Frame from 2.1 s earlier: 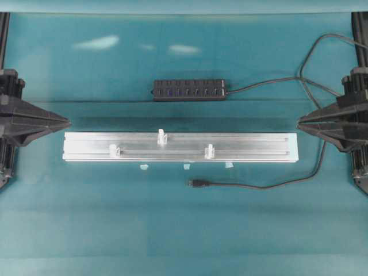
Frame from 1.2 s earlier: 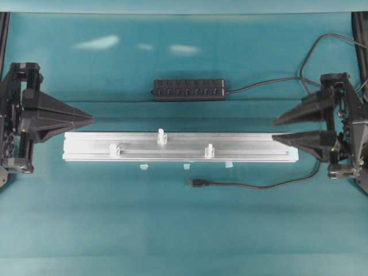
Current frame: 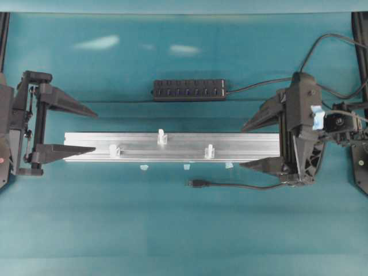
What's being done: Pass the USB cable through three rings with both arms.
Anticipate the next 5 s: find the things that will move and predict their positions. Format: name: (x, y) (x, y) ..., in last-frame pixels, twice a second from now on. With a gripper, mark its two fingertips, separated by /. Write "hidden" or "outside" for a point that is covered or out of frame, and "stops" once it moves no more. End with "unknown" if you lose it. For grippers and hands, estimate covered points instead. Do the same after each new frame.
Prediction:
robot's left gripper: (96, 110)/(92, 151) (93, 125)/(92, 134) (92, 112)/(89, 147) (80, 109)/(77, 145) stops
robot's right gripper: (244, 162)/(244, 125) (240, 161)/(240, 139) (234, 175)/(234, 135) (226, 191)/(224, 153) (222, 195)/(220, 160) (220, 200)/(218, 166) (218, 202)/(217, 169) (216, 202)/(217, 170) (215, 200)/(216, 172) (211, 200)/(212, 172) (211, 198)/(212, 170)

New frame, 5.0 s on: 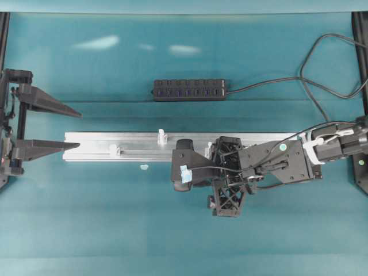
black USB cable: (292, 130) (292, 130) (292, 131) (292, 131) (293, 129) (300, 117) (307, 105) (317, 98) (325, 102) (323, 107) (317, 109)
robot's left gripper: (79, 111)/(77, 146) (79, 110)/(76, 146) (79, 109)/(76, 145) (79, 109)/(76, 145) (79, 108)/(76, 144) (79, 108)/(76, 143) (75, 104)/(73, 140) (74, 100)/(72, 137) (74, 98)/(72, 134) stops
robot's right gripper: (211, 198)/(212, 170) (211, 188)/(212, 181) (211, 186)/(211, 184) (211, 187)/(211, 186) (214, 184)/(214, 183) (233, 144)/(233, 143) (260, 125)/(260, 124) (273, 119)/(273, 118) (294, 129)/(294, 128) (278, 147)/(278, 146) (263, 152)/(263, 151)

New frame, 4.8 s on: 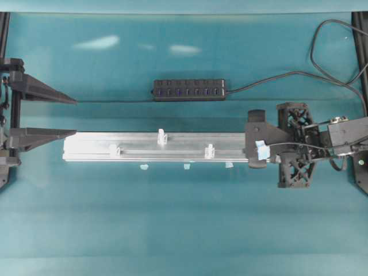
black USB cable: (319, 109) (313, 109) (307, 109) (302, 109) (297, 110) (294, 111) (292, 111) stops
robot's left gripper: (74, 97)/(73, 133) (74, 97)/(73, 133) (74, 97)/(73, 133) (74, 97)/(73, 133) (74, 97)/(74, 133) (90, 103)/(89, 137) (119, 108)/(119, 142) (161, 124)/(161, 157) (182, 131)/(183, 166) (201, 135)/(202, 169) (201, 139)/(202, 167)
robot's right gripper: (269, 150)/(269, 150) (256, 153)/(256, 153) (245, 151)/(245, 150) (237, 149)/(237, 149) (227, 151)/(227, 150) (220, 151)/(220, 151) (217, 153)/(217, 152) (214, 153)/(214, 152) (212, 153)/(212, 152) stops

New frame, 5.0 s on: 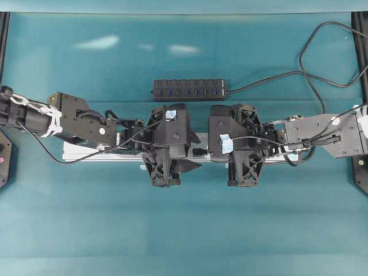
black USB cable: (289, 112) (289, 112) (289, 112) (287, 112) (281, 115) (275, 119) stops
robot's left gripper: (201, 139)/(202, 167) (202, 150)/(202, 157) (202, 149)/(202, 157) (195, 150)/(195, 157) (187, 144)/(187, 152) (177, 139)/(177, 148) (175, 140)/(174, 148) (175, 140)/(174, 148) (175, 141)/(174, 149) (170, 138)/(171, 147) (144, 122)/(146, 159)
robot's right gripper: (210, 153)/(210, 152) (210, 153)/(210, 152) (216, 154)/(216, 150) (221, 169)/(223, 133) (209, 164)/(211, 129) (192, 155)/(194, 120) (184, 156)/(185, 124) (179, 150)/(180, 133) (176, 147)/(176, 146) (181, 144)/(181, 143) (189, 141)/(189, 140)

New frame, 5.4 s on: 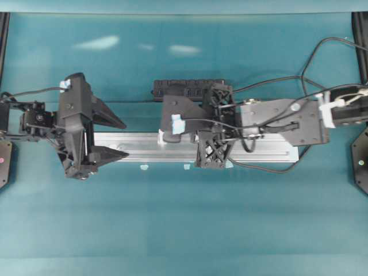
black USB cable: (276, 119) (276, 119) (275, 119) (275, 119) (274, 119) (273, 120) (271, 121) (270, 121) (268, 122) stops
robot's left gripper: (125, 122)/(128, 157) (116, 125)/(119, 159) (105, 118)/(108, 152) (99, 117)/(102, 152) (99, 118)/(102, 152) (100, 118)/(103, 152) (108, 119)/(111, 153) (119, 121)/(122, 154) (123, 120)/(126, 153) (136, 125)/(139, 157) (151, 123)/(154, 154)
robot's right gripper: (193, 130)/(193, 128) (187, 134)/(187, 133) (182, 136)/(182, 135) (181, 136)/(181, 134) (178, 134)/(178, 133) (174, 135)/(174, 134) (165, 136)/(165, 135) (166, 138)/(166, 137) (162, 140)/(162, 139) stops

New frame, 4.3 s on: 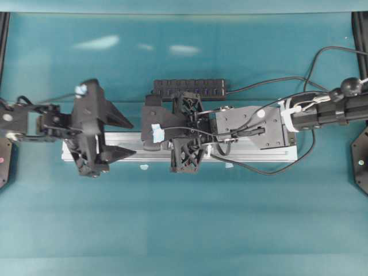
black USB cable: (267, 122) (267, 123) (266, 123) (266, 123) (266, 123) (266, 123) (266, 123) (261, 122) (258, 123) stops
aluminium rail with three white rings: (179, 147) (179, 147) (179, 147) (179, 147) (179, 147) (179, 147) (179, 147) (177, 147) (171, 148) stops
robot's left gripper: (131, 122)/(135, 155) (148, 122)/(150, 154) (150, 125)/(153, 154) (153, 124)/(156, 152) (153, 129)/(155, 147) (158, 133)/(158, 141) (158, 133)/(159, 141) (150, 131)/(150, 139) (138, 132)/(138, 140) (137, 134)/(137, 142) (133, 140)/(134, 148)
robot's right gripper: (159, 139)/(159, 138) (161, 139)/(161, 138) (161, 140)/(161, 138) (161, 140)/(161, 139) (161, 140)/(161, 139) (162, 140)/(162, 139) (165, 143)/(166, 139) (171, 164)/(172, 129) (170, 161)/(171, 126) (167, 158)/(169, 123) (165, 157)/(167, 123)

